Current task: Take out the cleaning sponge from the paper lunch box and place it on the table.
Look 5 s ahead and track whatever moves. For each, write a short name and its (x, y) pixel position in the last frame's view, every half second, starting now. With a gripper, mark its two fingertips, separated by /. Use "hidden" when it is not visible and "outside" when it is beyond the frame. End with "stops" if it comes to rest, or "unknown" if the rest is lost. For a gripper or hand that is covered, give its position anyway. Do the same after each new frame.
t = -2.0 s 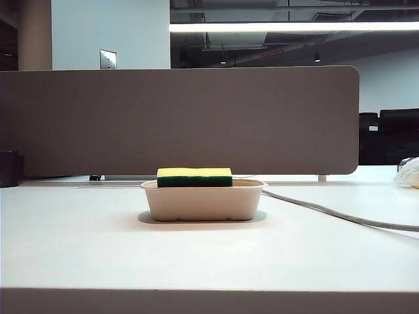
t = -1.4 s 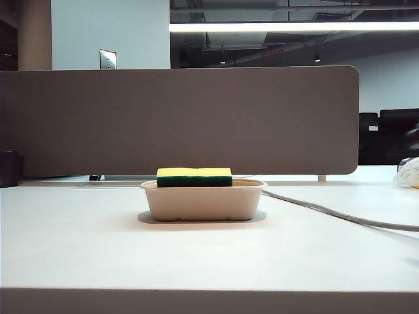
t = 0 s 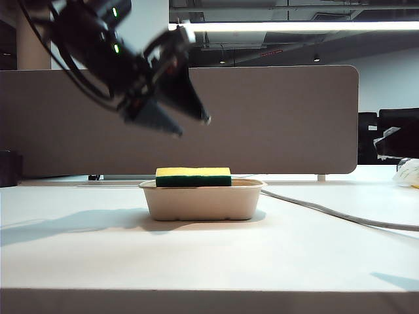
yellow and green sponge: (194, 184) (194, 184) (194, 184) (194, 185) (193, 185) (194, 167) (182, 118) (101, 139) (67, 194) (81, 215) (81, 215)
beige paper lunch box: (204, 200) (204, 200) (204, 200) (203, 199) (195, 198) stops
left gripper: (208, 121)/(179, 134) (204, 162)/(177, 169) (197, 168)/(174, 172) (190, 174)/(171, 174) (186, 176)/(176, 175) (186, 155)/(177, 155) (178, 102)/(168, 101) (102, 121)/(95, 119) (76, 183)/(67, 178) (93, 153)/(70, 143) (85, 31)/(63, 19)

